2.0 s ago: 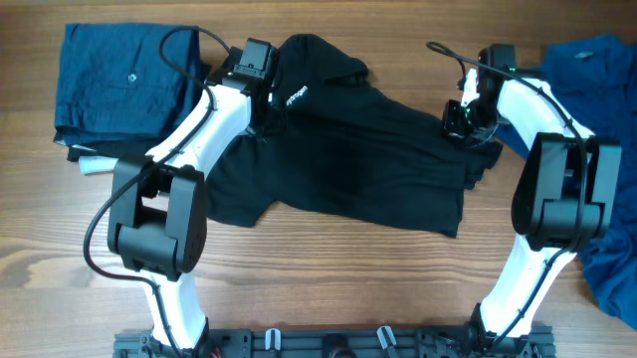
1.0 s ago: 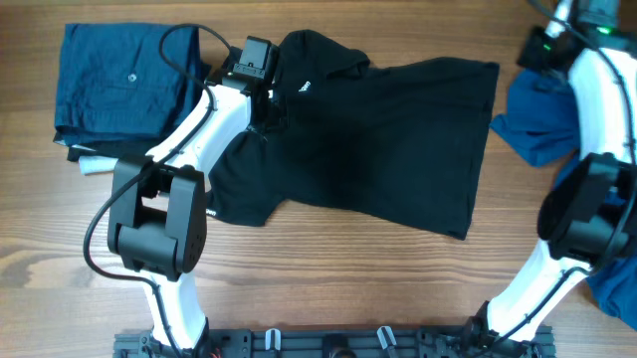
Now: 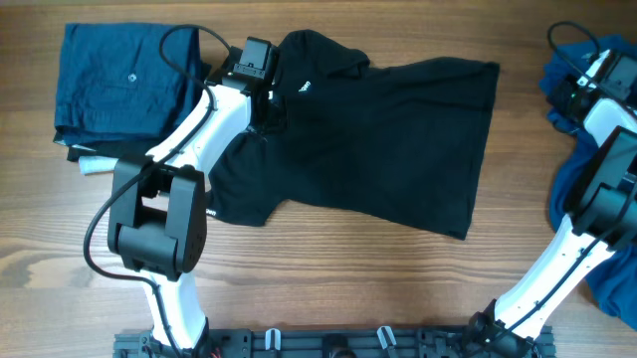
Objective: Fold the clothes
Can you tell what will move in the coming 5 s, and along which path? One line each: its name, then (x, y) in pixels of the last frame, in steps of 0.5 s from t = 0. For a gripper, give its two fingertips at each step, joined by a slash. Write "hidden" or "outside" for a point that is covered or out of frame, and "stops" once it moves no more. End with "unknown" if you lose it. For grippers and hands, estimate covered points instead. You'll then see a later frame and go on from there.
black polo shirt: (352, 134) (352, 134) (352, 134) (354, 136) (363, 142) (366, 145) (366, 145) (365, 151) stops
robot's left gripper: (264, 124)/(276, 123) (264, 118)/(279, 117) (212, 117)/(237, 111) (185, 128)/(213, 118) (207, 171)/(232, 161) (239, 218)/(259, 212) (239, 231)/(261, 226) (246, 254)/(247, 254) (231, 271)/(257, 258) (237, 119)/(250, 114) (299, 67)/(299, 67)
robot's right gripper: (566, 92)/(567, 92) (581, 50)/(613, 72) (461, 140)/(485, 155) (444, 213)/(468, 232) (494, 230)/(494, 230) (496, 229)/(497, 229) (497, 225)/(498, 227) (497, 225)/(499, 227) (497, 219)/(510, 235) (513, 126)/(531, 141) (478, 90)/(479, 90)

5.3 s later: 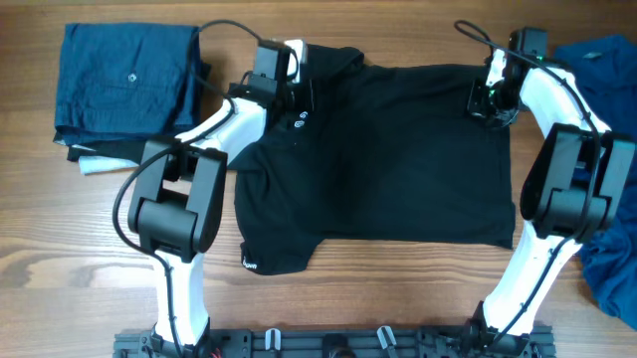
robot's left gripper: (313, 91)/(313, 91) (294, 136)/(294, 136) (302, 120)/(314, 121) (313, 87)/(327, 97) (311, 93)/(325, 104) (315, 74)/(316, 75) (286, 39)/(300, 45) (298, 33)/(305, 35) (321, 86)/(351, 84) (319, 83)/(346, 77) (308, 77)/(337, 69)
robot's right gripper: (471, 112)/(471, 112) (487, 133)/(487, 133) (487, 133)/(488, 134) (486, 131)/(490, 133) stops

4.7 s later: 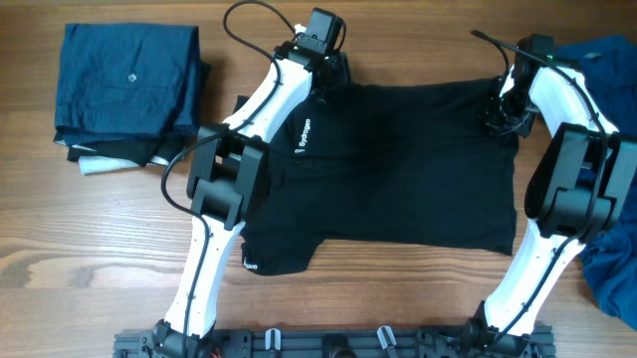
robot's left gripper: (317, 81)/(345, 74) (314, 83)/(342, 76) (306, 90)/(340, 75) (316, 93)/(346, 79) (324, 80)/(332, 75) (333, 57)/(335, 55) (339, 46)/(356, 43) (270, 50)/(289, 48) (272, 77)/(290, 77) (256, 69)/(267, 68) (233, 44)/(246, 42)
robot's right gripper: (484, 130)/(490, 132) (484, 128)/(490, 131) (483, 128)/(490, 131) (483, 128)/(490, 131) (482, 127)/(490, 131) (482, 127)/(491, 130) (482, 125)/(491, 129) (478, 117)/(499, 124) (487, 79)/(514, 87) (478, 91)/(506, 97) (478, 90)/(506, 96)

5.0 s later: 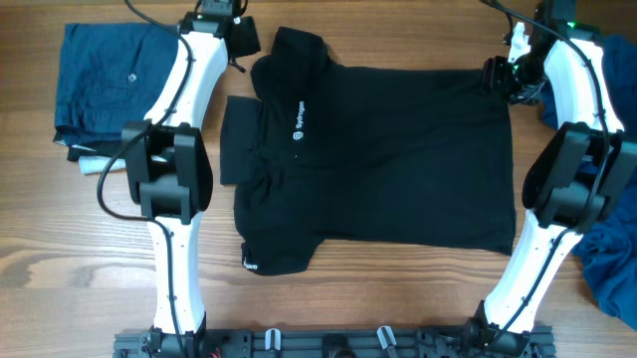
black polo shirt: (364, 154) (364, 154) (364, 154) (363, 153) (363, 153) (363, 153) (359, 151) (353, 147) stops
robot's left gripper: (233, 44)/(246, 42) (264, 72)/(269, 71) (234, 64)/(238, 63) (246, 59)/(248, 59) (257, 51)/(274, 49) (258, 68)/(271, 70) (258, 73)/(258, 73) (233, 69)/(234, 69) (238, 68)/(244, 68) stops
robot's right gripper: (478, 90)/(506, 96) (478, 89)/(506, 95) (479, 83)/(507, 89) (482, 77)/(507, 81) (475, 90)/(501, 95) (471, 96)/(499, 102) (472, 95)/(499, 101) (471, 86)/(491, 90) (455, 65)/(471, 68) (437, 58)/(446, 58) (445, 56)/(450, 56)

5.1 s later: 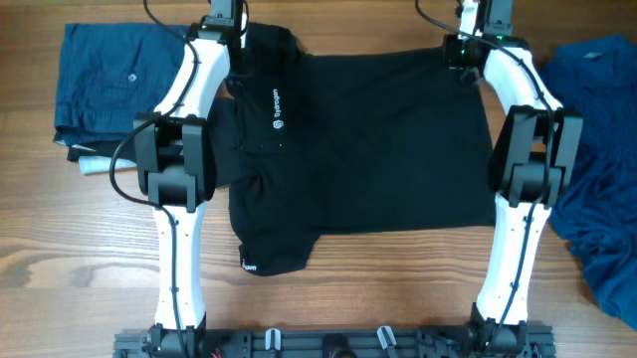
robot's left gripper: (238, 69)/(243, 69) (239, 67)/(243, 68) (191, 16)/(231, 6) (234, 102)/(286, 96) (184, 103)/(244, 86) (193, 125)/(248, 109) (184, 140)/(236, 120) (220, 224)/(262, 216) (226, 243)/(262, 233) (238, 261)/(272, 257) (250, 257)/(250, 257)
robot's right gripper: (447, 50)/(452, 50) (458, 37)/(469, 38) outside/(545, 10) (517, 99)/(566, 132) (506, 182)/(532, 218) (496, 204)/(511, 228) (502, 209)/(502, 210) (501, 209)/(502, 210) (501, 208)/(503, 211) (502, 209)/(502, 209) (507, 212)/(507, 212)

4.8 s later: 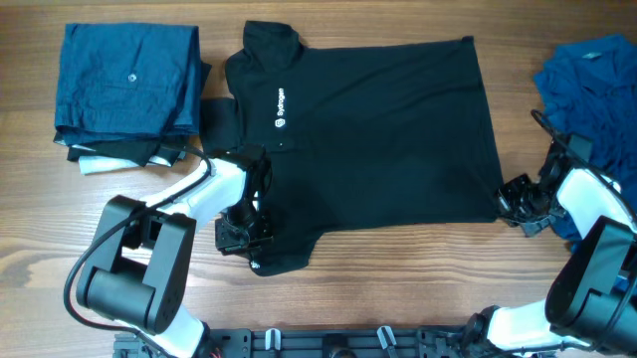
black polo shirt: (350, 139) (349, 134) (348, 130) (349, 112) (347, 111) (347, 111) (347, 111) (347, 111) (347, 111) (352, 119) (358, 128)
robot's left gripper: (253, 258)/(253, 258) (238, 248)/(238, 248) (235, 230)/(235, 230) (231, 179)/(232, 179) (228, 164)/(228, 164) (230, 163)/(230, 163) (227, 160)/(232, 158) (199, 109)/(241, 90) (222, 134)/(224, 134) (223, 159)/(225, 158) (215, 141)/(216, 140)
robot's right gripper: (501, 214)/(501, 215) (521, 193)/(521, 193) (522, 180)/(522, 181) (518, 141)/(518, 142) (483, 127)/(484, 127) (484, 112)/(484, 112) (484, 97)/(490, 103) (494, 100)/(514, 111) (476, 140)/(476, 140) (499, 185)/(499, 185) (501, 163)/(501, 164)

